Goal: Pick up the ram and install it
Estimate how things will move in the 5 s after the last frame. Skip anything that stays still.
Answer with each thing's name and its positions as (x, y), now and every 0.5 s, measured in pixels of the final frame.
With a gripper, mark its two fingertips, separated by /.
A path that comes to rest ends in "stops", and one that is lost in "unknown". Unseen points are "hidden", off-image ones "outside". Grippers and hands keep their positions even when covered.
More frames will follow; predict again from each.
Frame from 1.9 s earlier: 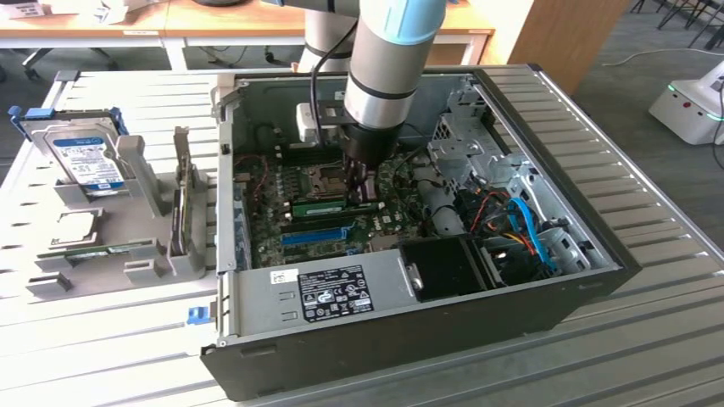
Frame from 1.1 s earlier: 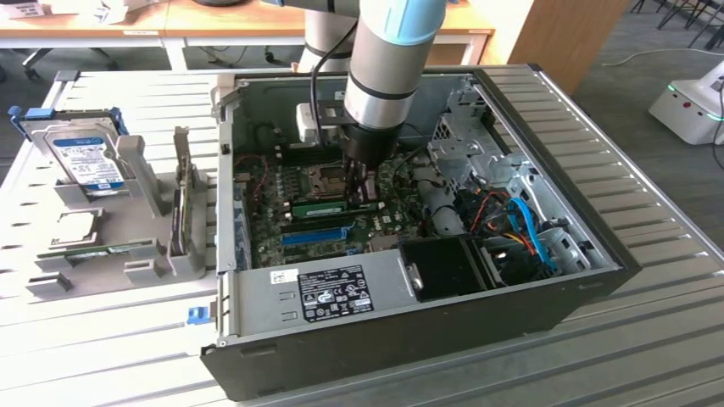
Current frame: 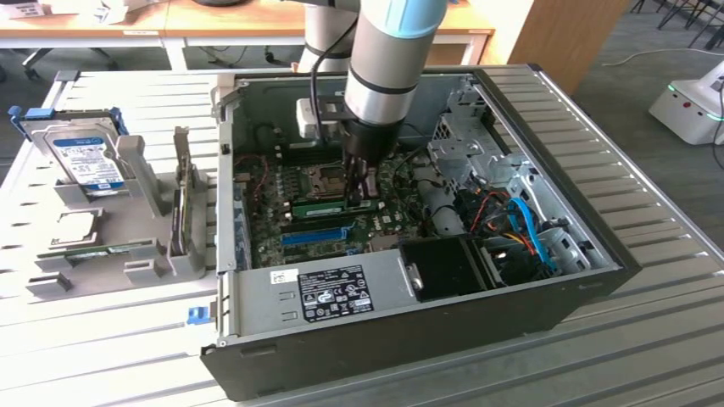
black robot gripper: (354, 206)/(352, 196) (355, 200)/(353, 190) (355, 194)/(353, 184) (356, 186)/(354, 176) (357, 177)/(354, 168) (357, 169)/(355, 160) (358, 161)/(356, 152) (359, 155)/(356, 146) stops

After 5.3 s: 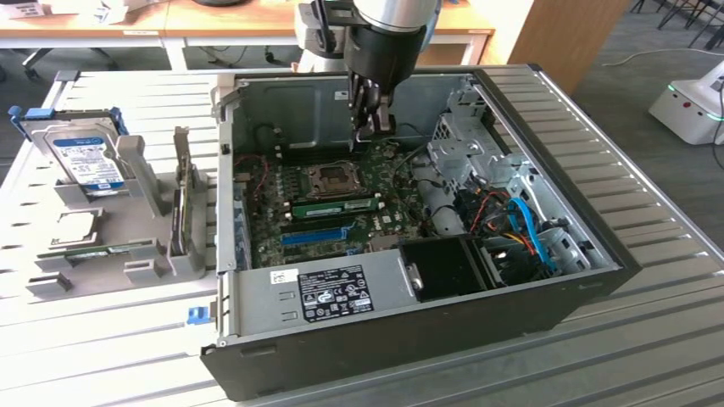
black robot gripper: (359, 151)/(358, 148) (359, 151)/(358, 148) (360, 151)/(359, 148) (364, 151)/(363, 147) (368, 150)/(367, 147) (375, 150)/(374, 147) (383, 150)/(382, 146) (388, 150)/(387, 146) (388, 151)/(387, 148) (387, 156)/(386, 153) (386, 161)/(385, 158)

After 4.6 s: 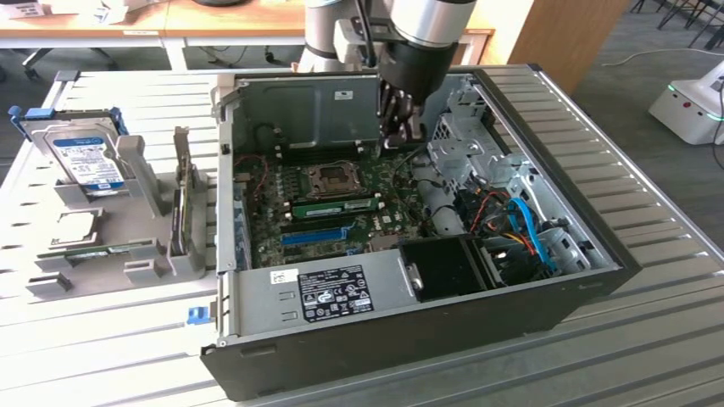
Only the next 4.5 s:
black robot gripper: (387, 157)/(386, 154) (385, 162)/(384, 159) (385, 167)/(384, 164) (384, 171)/(383, 168) (383, 176)/(382, 172) (382, 180)/(381, 176) (382, 184)/(381, 181) (381, 188)/(380, 185) (381, 192)/(380, 188) (380, 194)/(379, 191)

